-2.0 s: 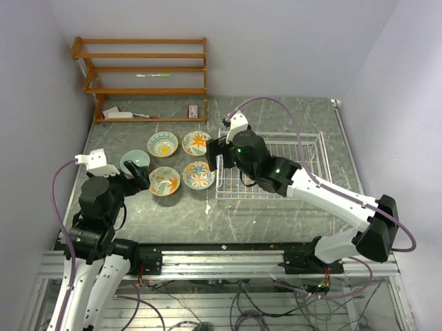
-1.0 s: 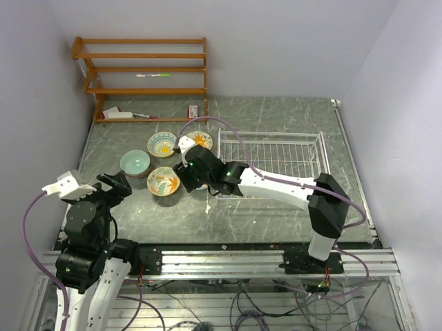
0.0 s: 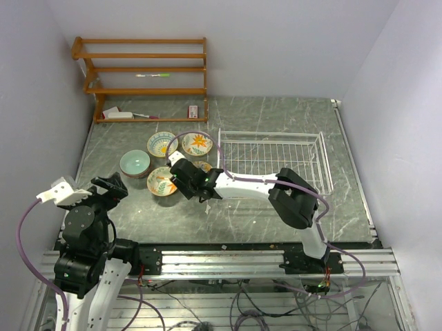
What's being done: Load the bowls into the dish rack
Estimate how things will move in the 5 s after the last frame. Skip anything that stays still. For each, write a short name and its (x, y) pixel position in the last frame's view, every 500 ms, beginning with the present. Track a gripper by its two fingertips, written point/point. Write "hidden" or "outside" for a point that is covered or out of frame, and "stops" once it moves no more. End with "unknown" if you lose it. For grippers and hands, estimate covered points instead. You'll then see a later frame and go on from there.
blue and orange patterned bowl: (199, 175) (200, 174) (193, 167) (214, 150) (239, 147) (242, 152) (238, 154) (236, 154) (241, 155) (245, 156) (241, 157)
robot's right gripper: (186, 189)/(194, 182) (190, 181)/(191, 180) (184, 180)/(185, 179) (200, 159)/(201, 158) (239, 145)/(240, 145) (243, 147)/(244, 147) (239, 147)/(239, 147) (241, 148)/(241, 149) (249, 147)/(250, 149) (255, 149)/(257, 152) (255, 158)/(259, 162)

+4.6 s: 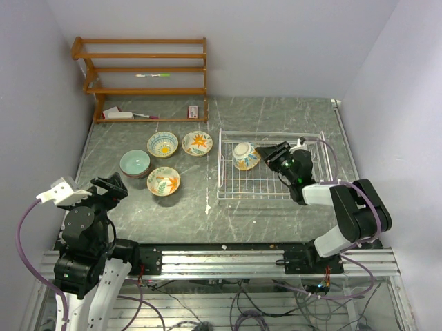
blue and orange patterned bowl: (246, 156) (239, 157) (233, 158) (228, 157) stops
bowl with orange flower and green vines: (164, 181) (164, 181) (164, 181) (164, 181) (164, 181) (164, 181) (164, 181) hidden hidden hidden (189, 172)
white wire dish rack: (275, 166) (271, 166) (268, 165) stops
robot's right gripper: (256, 149)/(259, 153) (254, 160)/(258, 164) (248, 157)/(253, 161) (244, 159)/(249, 162) (238, 153)/(250, 157) (179, 166)/(191, 157) (157, 198)/(165, 186) (160, 202)/(166, 191) (160, 191)/(162, 189) (163, 194)/(163, 193) (190, 177)/(190, 177)

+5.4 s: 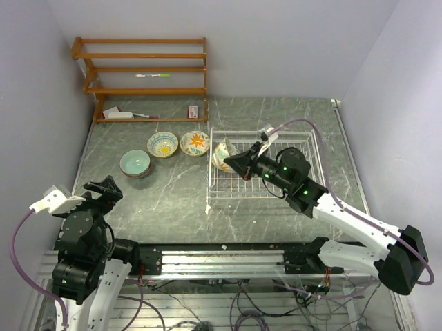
bowl with orange flower and green vines: (224, 156) (231, 169) (230, 172) (231, 175) (234, 176) (243, 180) (247, 181) (246, 182) (243, 183) (242, 183) (228, 183)
robot's right gripper: (225, 159)/(225, 158) (233, 167)/(234, 167) (233, 171)/(234, 171) (236, 170)/(236, 171) (240, 169)/(241, 170) (249, 167)/(252, 169) (256, 168)/(260, 170) (256, 167)/(260, 169) (256, 171)/(261, 173) (256, 169)/(262, 171) (243, 176)/(250, 176)

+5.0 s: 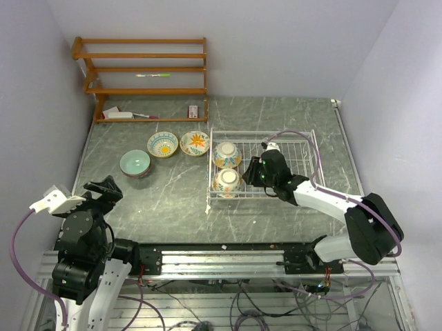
bowl with orange star flower: (195, 143) (194, 143) (194, 143) (193, 143) hidden (193, 143) hidden hidden (208, 123) (239, 149) (243, 160)
robot's right gripper: (243, 176)/(249, 176) (238, 175)/(245, 175) (217, 153)/(231, 149) (174, 149)/(186, 141) (174, 158)/(182, 149) (179, 160)/(186, 153) (184, 152)/(185, 151) (182, 145)/(183, 145) (200, 129)/(201, 128) (240, 145)/(241, 145) (251, 152)/(251, 153)

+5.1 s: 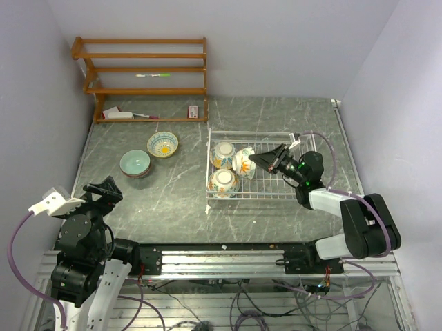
bowl with orange star flower: (244, 163) (247, 166) (251, 165) (255, 165) (257, 169) (261, 170) (261, 165) (258, 159) (255, 155) stops
robot's right gripper: (250, 156)/(250, 156) (253, 159)/(254, 159) (258, 159)/(259, 160) (263, 166)/(265, 168) (267, 173)/(270, 176) (269, 172)/(273, 176) (270, 170)/(274, 174) (267, 164)/(271, 168) (266, 157)/(270, 160) (264, 153)/(268, 156) (254, 155)/(260, 157)

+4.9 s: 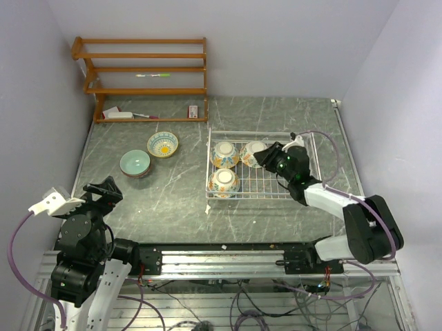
yellow and blue sun bowl: (162, 145) (162, 145) (162, 145) (162, 145) (162, 145) (162, 145) (163, 146) (165, 150) (168, 150) (190, 144) (256, 142)
robot's right gripper: (255, 154)/(260, 156) (251, 154)/(257, 157) (216, 142)/(228, 141) (172, 145)/(185, 140) (170, 155)/(183, 152) (169, 150)/(181, 149) (170, 148)/(180, 148) (176, 148)/(178, 148) (173, 139)/(174, 139) (194, 135)/(195, 135) (272, 139)/(274, 139)

